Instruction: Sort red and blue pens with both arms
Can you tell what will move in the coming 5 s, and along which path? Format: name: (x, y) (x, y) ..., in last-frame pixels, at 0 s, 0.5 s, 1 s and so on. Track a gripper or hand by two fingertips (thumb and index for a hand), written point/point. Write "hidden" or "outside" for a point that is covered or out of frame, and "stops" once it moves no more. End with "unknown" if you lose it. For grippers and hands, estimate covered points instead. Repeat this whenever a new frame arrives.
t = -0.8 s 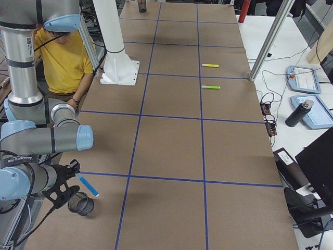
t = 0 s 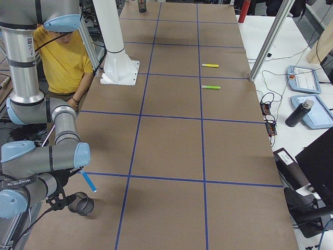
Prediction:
blue pen: (88, 181) (80, 185) (71, 189) (67, 194) (67, 199) (77, 198) (79, 205) hidden hidden hidden hidden
robot's left gripper: outside/(183, 2) outside/(183, 2) outside/(183, 2) outside/(181, 2) outside/(180, 2) outside/(180, 2) outside/(180, 2) outside/(180, 2) outside/(177, 3) stops
robot's right gripper: (83, 165)/(80, 167) (78, 166)/(75, 167) (66, 172)/(63, 173) (62, 179)/(58, 181) (62, 183)/(59, 185) (64, 183)/(59, 186) (69, 184)/(51, 191) (82, 194)/(64, 206) (115, 200)/(99, 220) (147, 187)/(141, 210) (177, 166)/(177, 186)

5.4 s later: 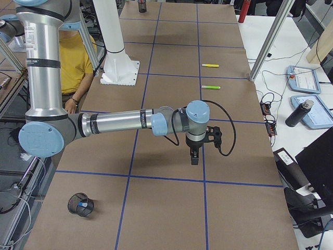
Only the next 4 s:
human hand on the right: (66, 110)/(69, 115) (60, 109)/(64, 115) (55, 109)/(59, 114) (49, 108)/(53, 114) outside outside (54, 113)/(53, 118) stops
robot's right gripper: (193, 145)/(194, 162) (187, 148)/(188, 164) (179, 155)/(180, 171) (179, 154)/(180, 171) (179, 154)/(180, 171) (179, 153)/(180, 170) (181, 152)/(182, 169) (181, 151)/(182, 168) (182, 149)/(183, 166)

